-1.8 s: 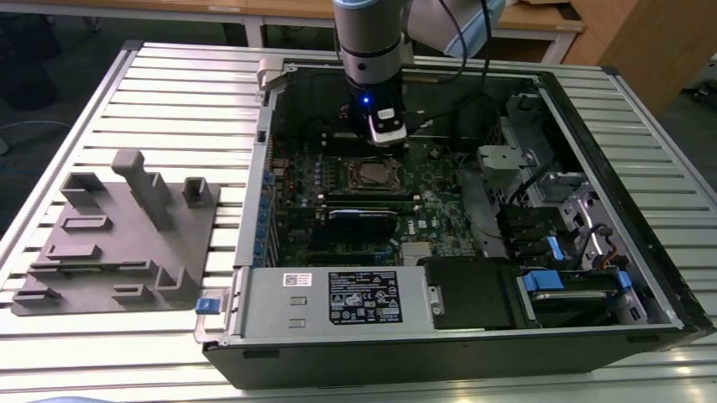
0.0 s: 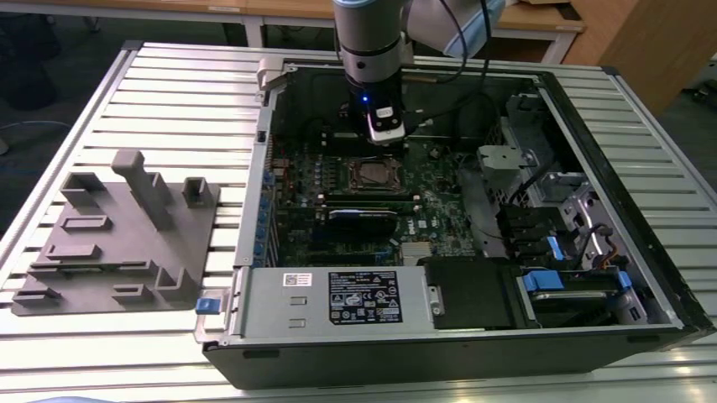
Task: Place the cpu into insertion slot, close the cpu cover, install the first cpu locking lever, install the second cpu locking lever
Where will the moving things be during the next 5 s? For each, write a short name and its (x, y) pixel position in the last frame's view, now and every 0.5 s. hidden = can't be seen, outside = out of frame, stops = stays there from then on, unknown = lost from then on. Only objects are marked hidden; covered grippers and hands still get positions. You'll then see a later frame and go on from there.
metal cpu locking lever: (388, 174) (388, 174) (388, 174) (387, 174) (386, 174) (380, 176) (375, 178) stops

